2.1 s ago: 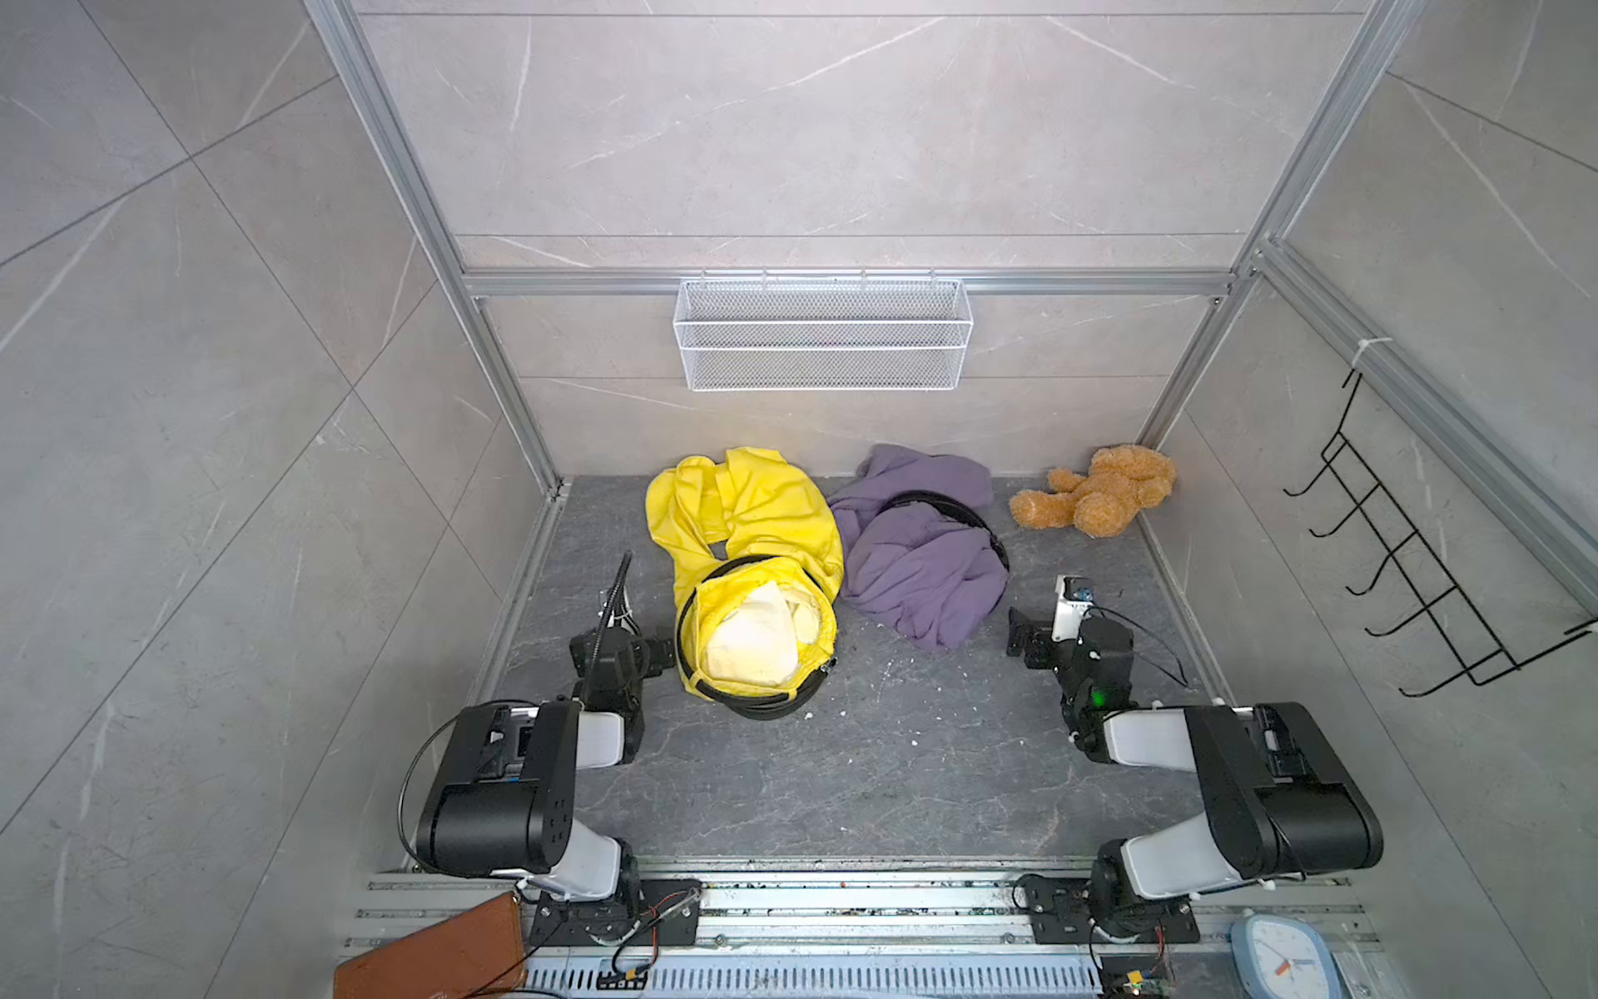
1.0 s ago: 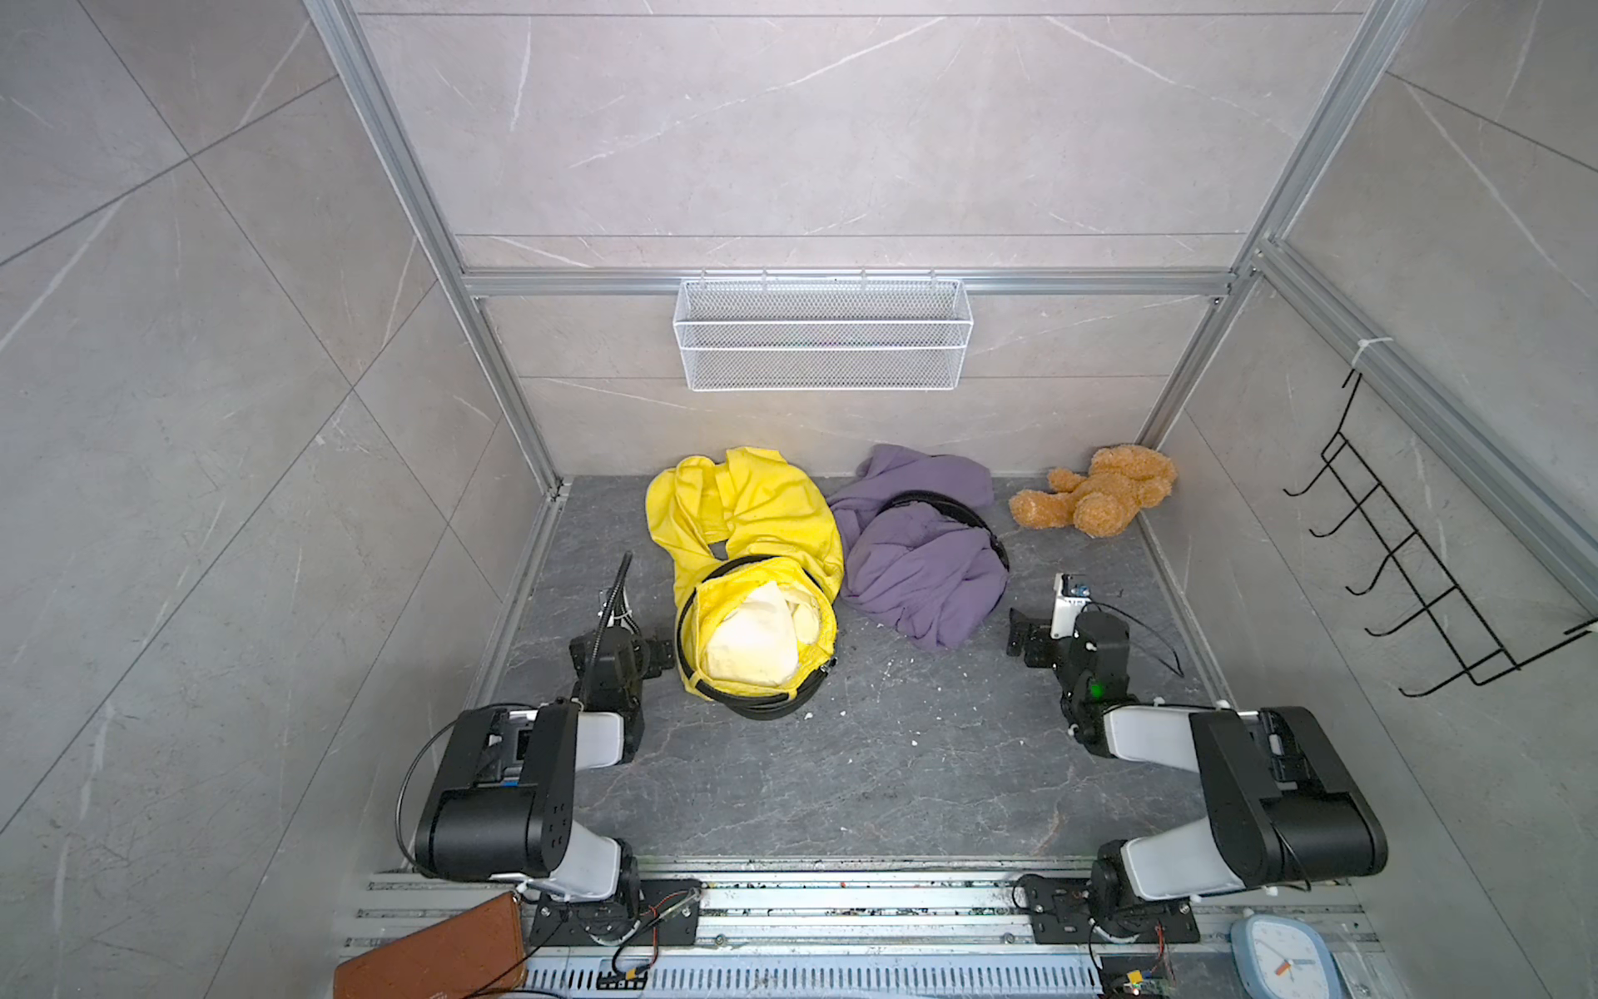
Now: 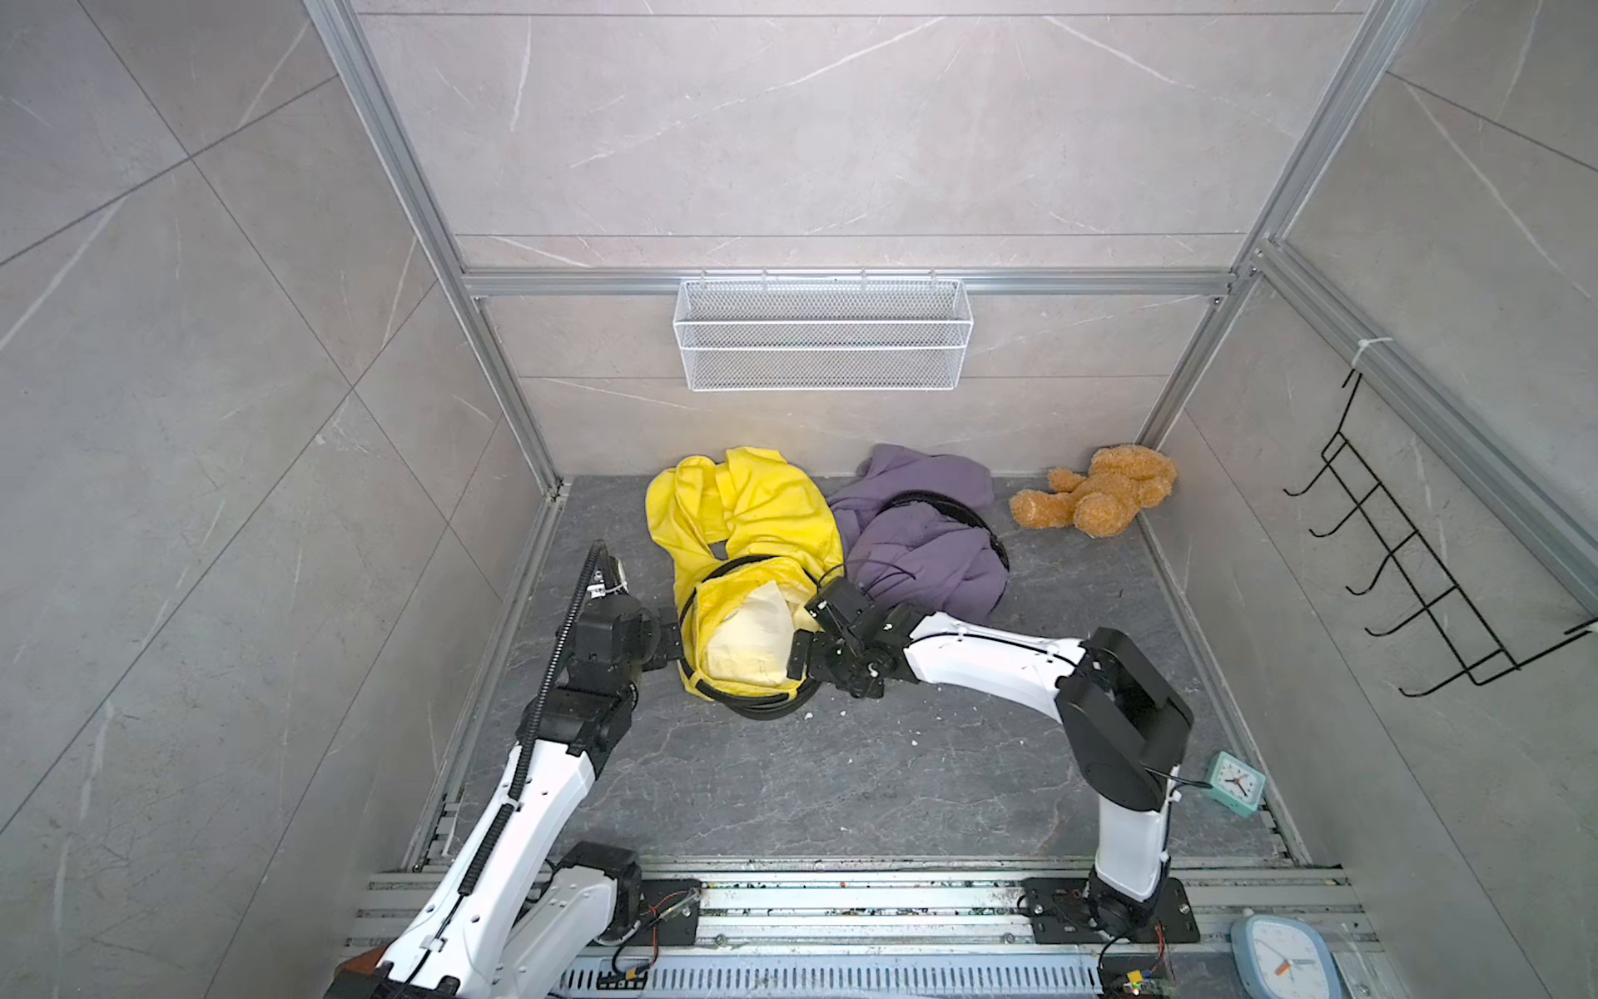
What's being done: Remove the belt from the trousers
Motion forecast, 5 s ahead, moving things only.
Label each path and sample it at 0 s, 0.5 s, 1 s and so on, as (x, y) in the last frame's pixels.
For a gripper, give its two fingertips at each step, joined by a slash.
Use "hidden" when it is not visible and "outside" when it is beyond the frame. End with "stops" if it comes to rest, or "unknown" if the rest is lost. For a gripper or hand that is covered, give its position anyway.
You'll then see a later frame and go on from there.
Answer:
yellow trousers: (747, 564) (747, 562) (775, 490) (824, 491) (789, 679) stops
black belt with metal buckle: (754, 642) (766, 630) (767, 471) (814, 463) (796, 746) (796, 739) (796, 752) (802, 792) stops
robot's left gripper: (592, 626)/(662, 613) (587, 615)/(659, 601) (548, 588)/(626, 565) (524, 576)/(606, 548) (530, 578)/(612, 552) (611, 597)/(685, 587) (655, 609)/(725, 606) (705, 680)/(774, 686) (711, 743)/(774, 758) (698, 752)/(759, 771) (706, 752)/(765, 773)
robot's right gripper: (790, 666)/(847, 679) (831, 645)/(840, 646) (850, 398)/(866, 389) (862, 348)/(878, 331) (811, 703)/(821, 650) (829, 653)/(870, 607) (844, 682)/(879, 657) (853, 753)/(888, 722) (857, 751)/(894, 718) (851, 761)/(893, 716) (839, 801)/(860, 735)

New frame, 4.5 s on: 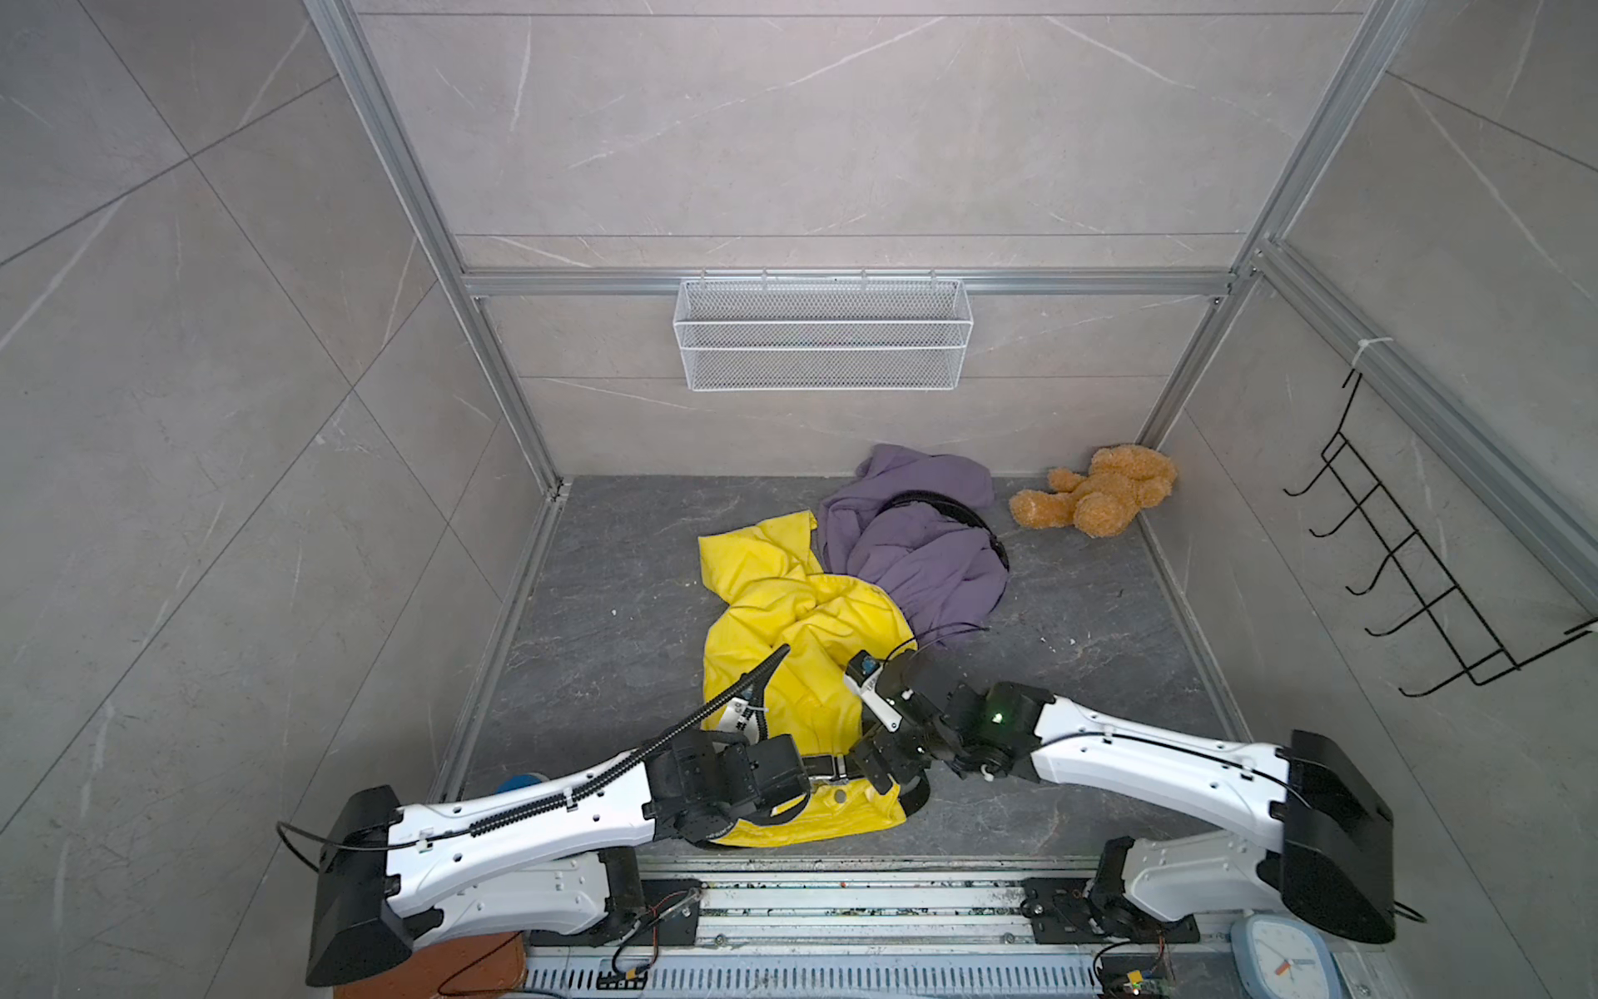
black belt with metal buckle: (804, 789) (805, 780) (806, 770) (811, 765) (819, 762) (819, 762) (819, 762) (831, 747) stops
robot's left gripper: (698, 752)/(759, 771) (706, 752)/(765, 773) (730, 724)/(786, 758) (747, 730)/(795, 758) (750, 710)/(794, 736) (756, 707)/(793, 730) (765, 718)/(795, 739) (782, 709)/(784, 710) (794, 671)/(795, 673) stops
robot's right gripper: (851, 761)/(893, 716) (839, 801)/(860, 735) (858, 729)/(887, 678) (877, 721)/(907, 672) (879, 720)/(908, 671) (879, 721)/(908, 671) (878, 718)/(908, 669) (879, 707)/(915, 652) (858, 684)/(887, 612) (849, 709)/(875, 645) (845, 710)/(855, 684)

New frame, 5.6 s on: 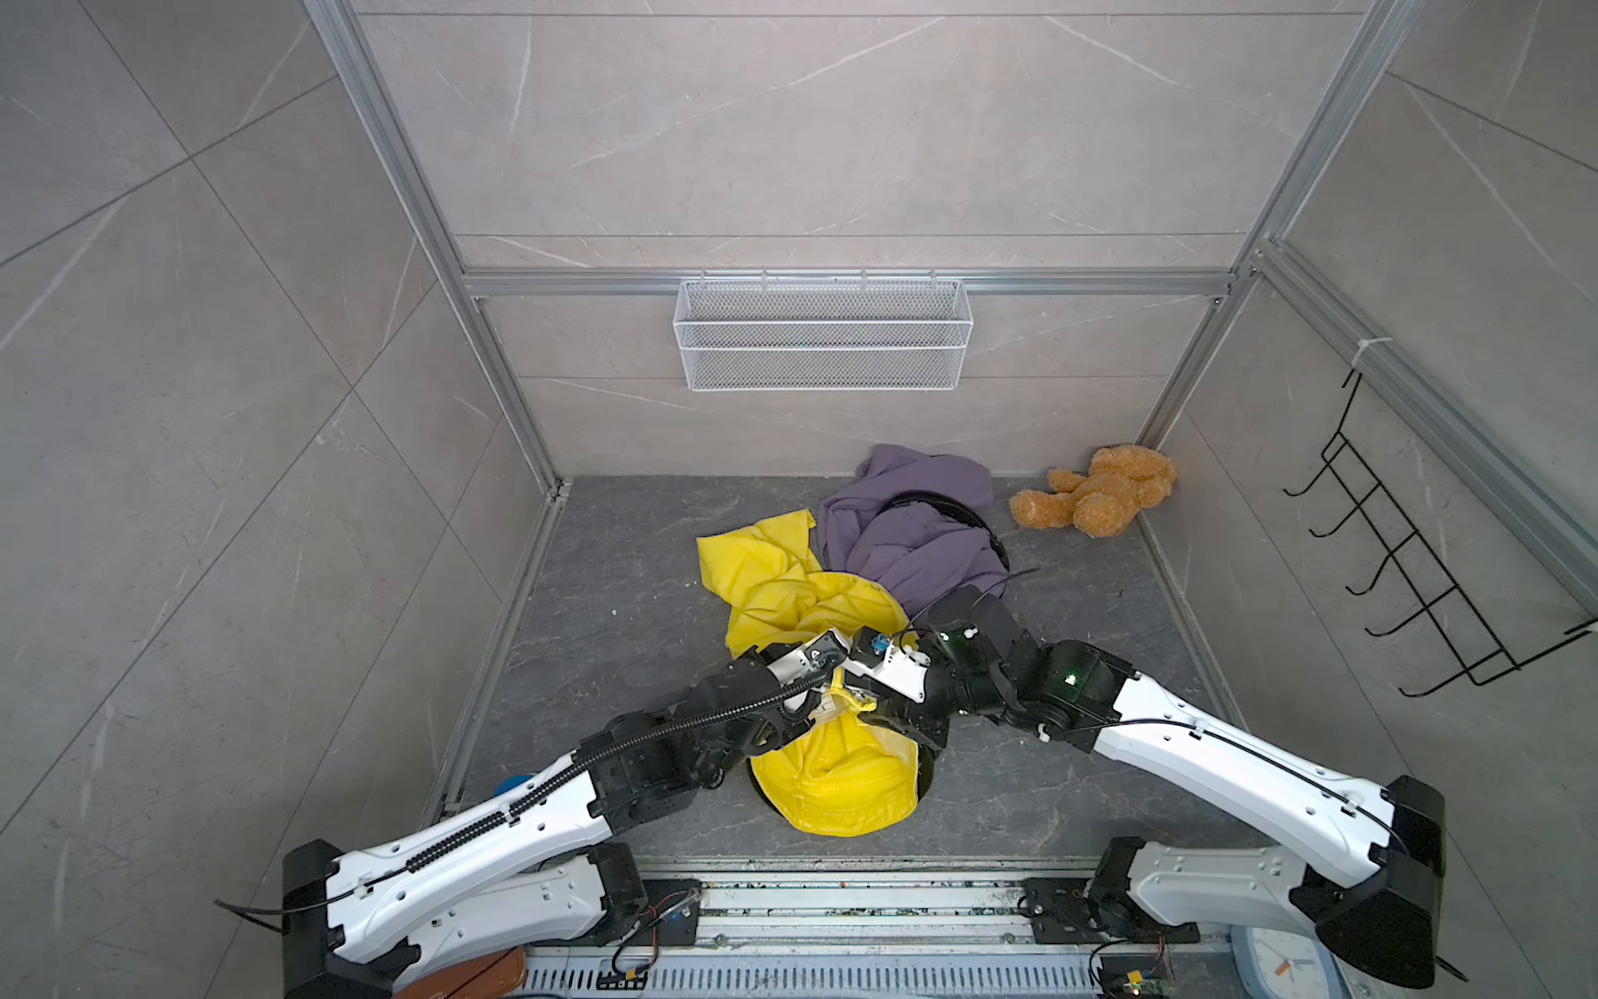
robot's left gripper: (799, 645)/(818, 669) (811, 657)/(813, 659) (820, 662)/(822, 664) (821, 662)/(823, 664) (821, 661)/(823, 663) (820, 661)/(822, 663) (820, 661)/(823, 663) (817, 659)/(819, 661) (806, 666)/(808, 668) (781, 661)/(783, 663) (754, 660)/(756, 662)
robot's right gripper: (861, 718)/(867, 688) (864, 736)/(873, 677) (857, 717)/(869, 673) (852, 711)/(865, 672) (842, 713)/(860, 672) (835, 713)/(856, 671) (835, 719)/(857, 676) (835, 710)/(847, 684) (838, 706)/(849, 679) (870, 684)/(879, 660) (882, 678)/(893, 656)

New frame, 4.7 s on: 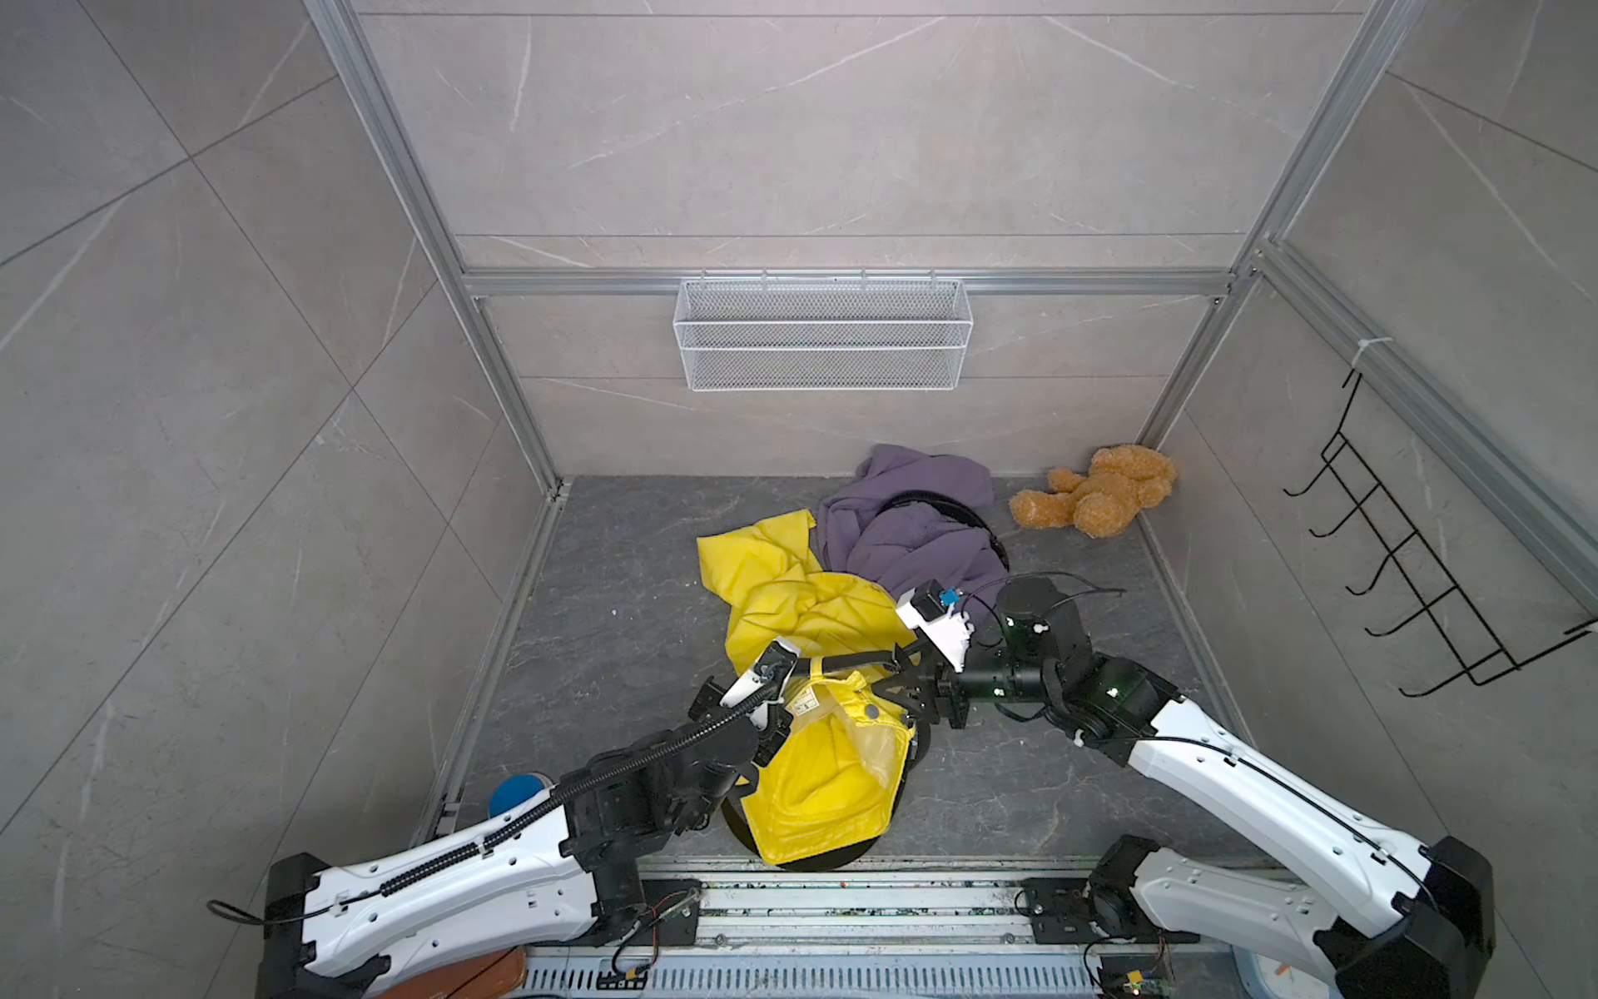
yellow trousers: (809, 687) (814, 689) (794, 682) (778, 677) (775, 679) (772, 683) (768, 688) (767, 689) (778, 676) (807, 654) (832, 657)
black belt with metal buckle: (819, 757) (822, 749) (778, 740) (752, 733) (760, 726) (760, 728) (754, 734) (752, 737) (759, 707) (789, 672) (835, 686)
robot's left gripper: (771, 664)/(774, 666) (722, 647)/(725, 648) (683, 636)/(685, 637) (638, 639)/(640, 639) (706, 618)/(708, 618) (707, 614)/(709, 615) (701, 615)/(704, 616) (699, 610)/(702, 611) (683, 607)/(686, 607) (678, 591)/(751, 609) (751, 585)/(816, 626)
robot's right gripper: (875, 686)/(885, 663) (894, 662)/(906, 643) (914, 644)/(928, 629) (946, 621)/(949, 619) (848, 669)/(871, 641) (813, 658)/(832, 629) (812, 688)/(832, 657) (809, 696)/(826, 669) (815, 685)/(820, 678) (867, 590)/(874, 581) (896, 594)/(903, 585)

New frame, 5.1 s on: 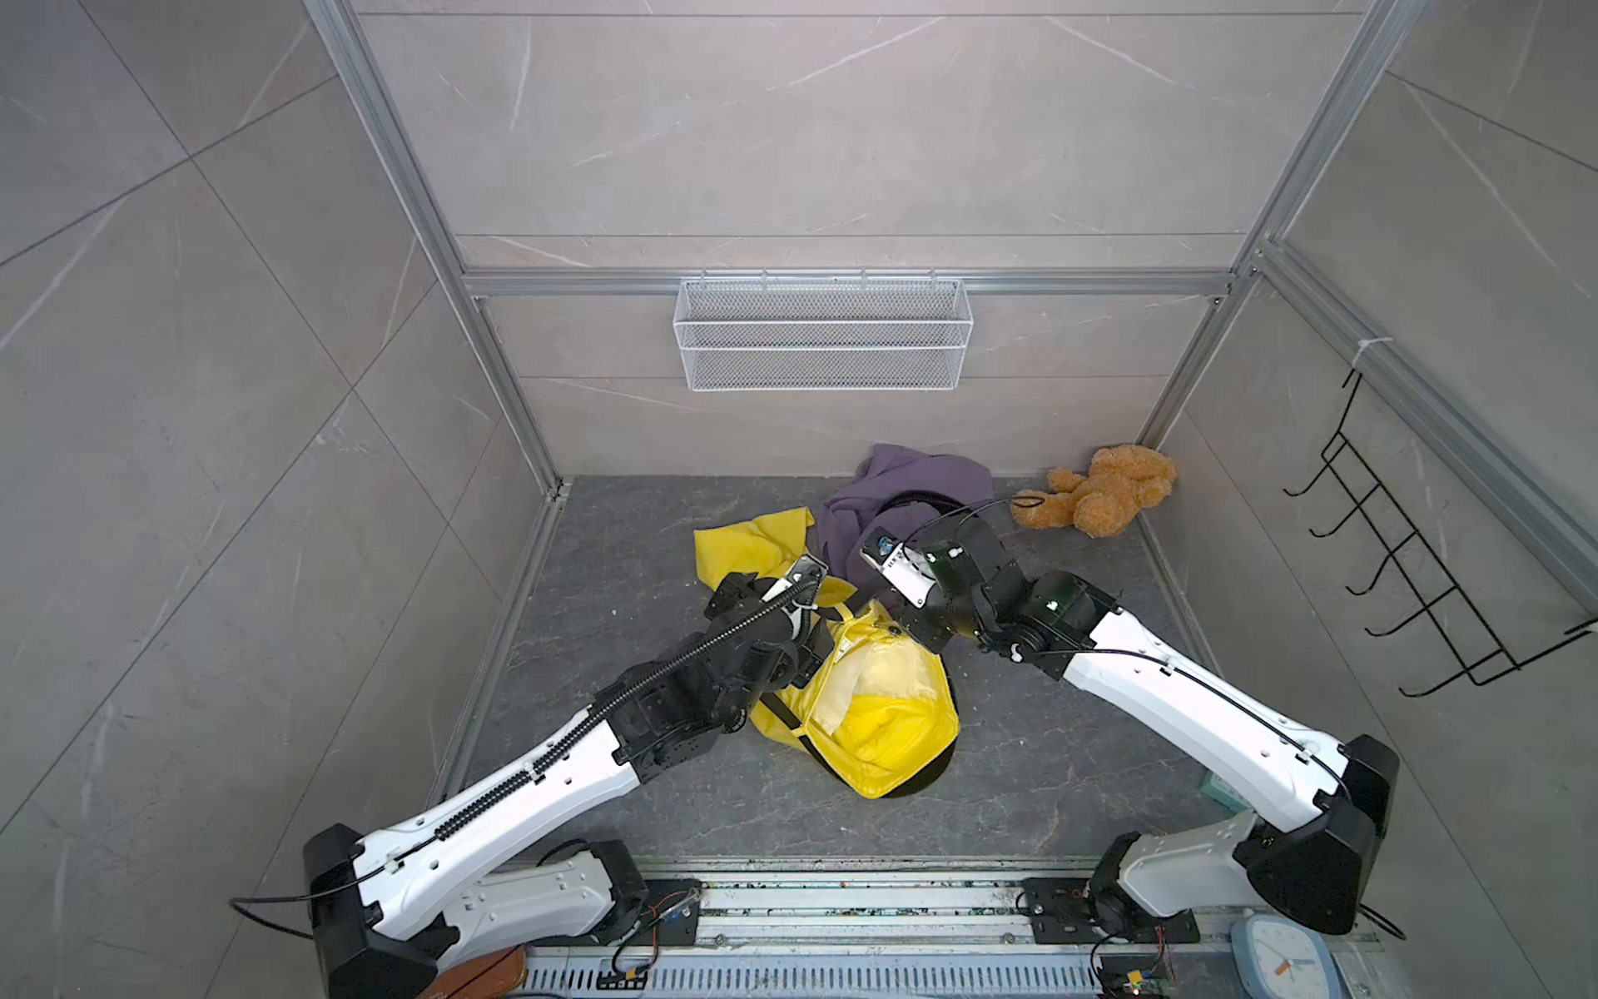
black belt with metal buckle: (846, 692) (847, 697) (861, 699) (856, 699) (852, 698) (847, 697) (842, 697) (838, 697) (836, 697) (834, 696) (813, 694)
robot's left gripper: (761, 581)/(822, 624) (751, 608)/(810, 666) (786, 590)/(825, 644) (797, 592)/(826, 643) (822, 617)/(822, 618) (808, 612)/(810, 614) (808, 611)/(809, 614) (797, 613)/(799, 616) (799, 615)/(801, 617) (796, 613)/(797, 615) (765, 611)/(767, 613)
robot's right gripper: (899, 597)/(906, 587) (911, 593)/(918, 583) (910, 599)/(917, 589) (906, 602)/(912, 592) (901, 605)/(908, 596) (900, 621)/(927, 580) (865, 657)/(886, 601) (861, 656)/(870, 606) (854, 657)/(860, 613) (853, 645)/(855, 622) (856, 638)/(860, 616)

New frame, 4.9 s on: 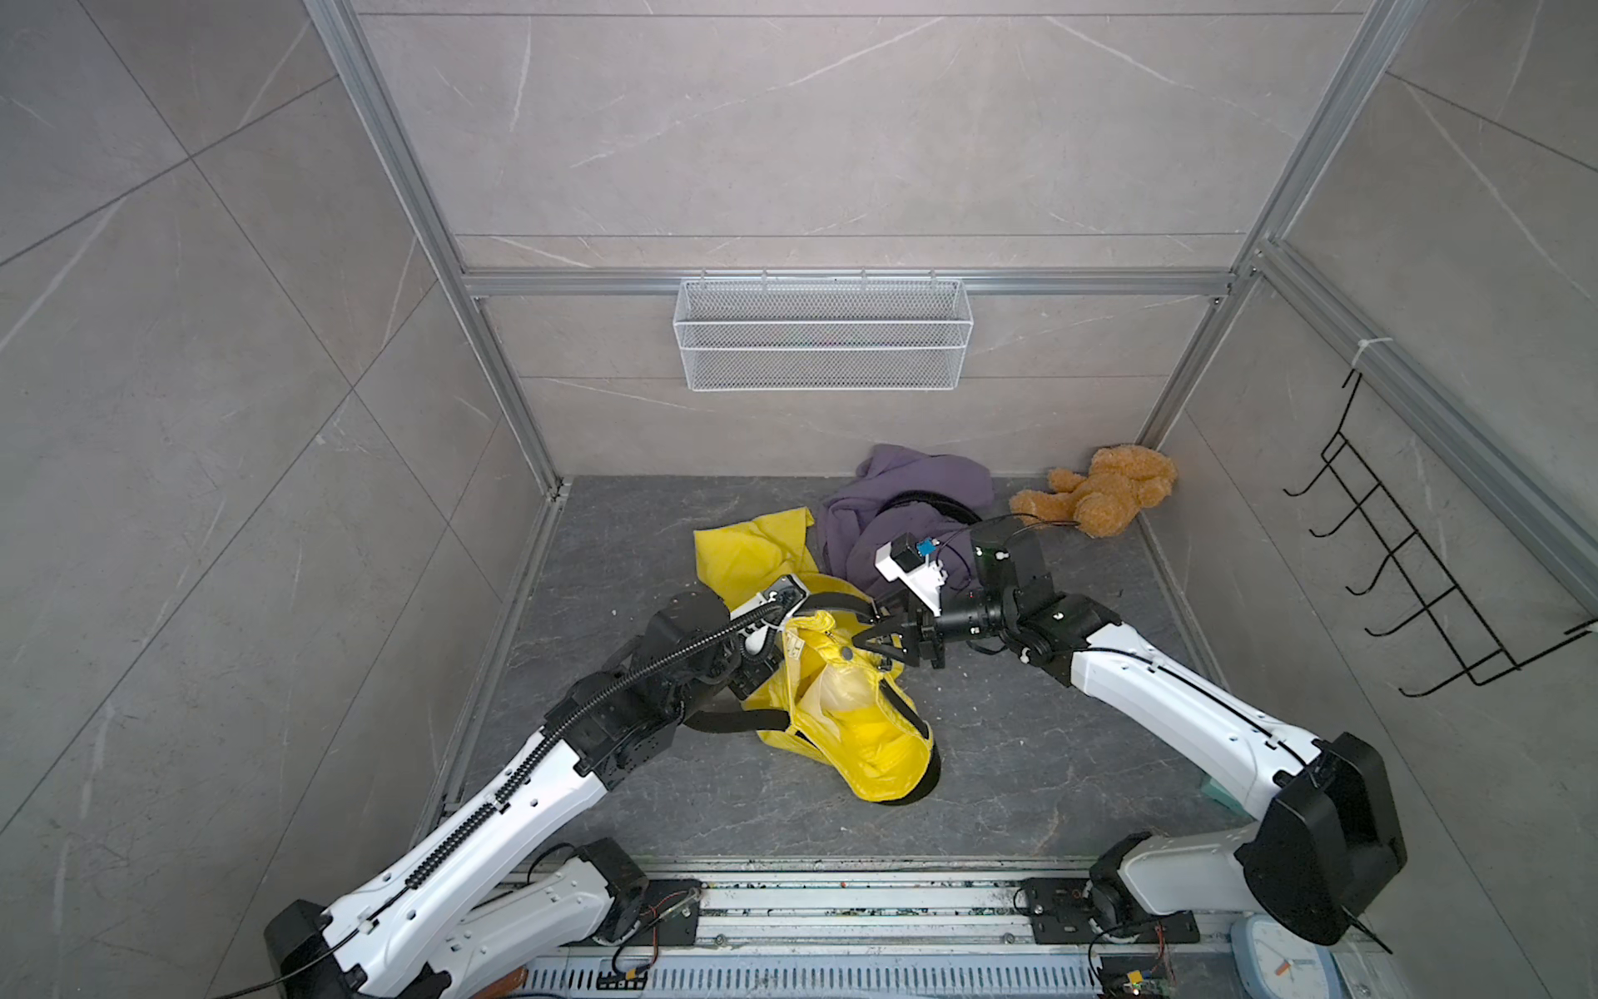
black belt with metal buckle: (819, 694) (778, 689) (758, 688) (756, 698) (755, 713) stops
robot's left gripper: (772, 613)/(774, 615) (719, 596)/(721, 597) (657, 579)/(660, 579) (622, 605)/(661, 601) (622, 612)/(682, 605) (723, 620)/(769, 638) (778, 655)/(810, 681) (804, 665)/(827, 691) (819, 668)/(836, 689) (826, 666)/(843, 687) (812, 681)/(831, 699)
robot's right gripper: (854, 641)/(858, 618) (868, 625)/(875, 605) (881, 614)/(891, 598) (799, 632)/(812, 617) (804, 644)/(837, 606) (883, 716)/(916, 679) (889, 708)/(895, 701) (885, 682)/(888, 677) stops

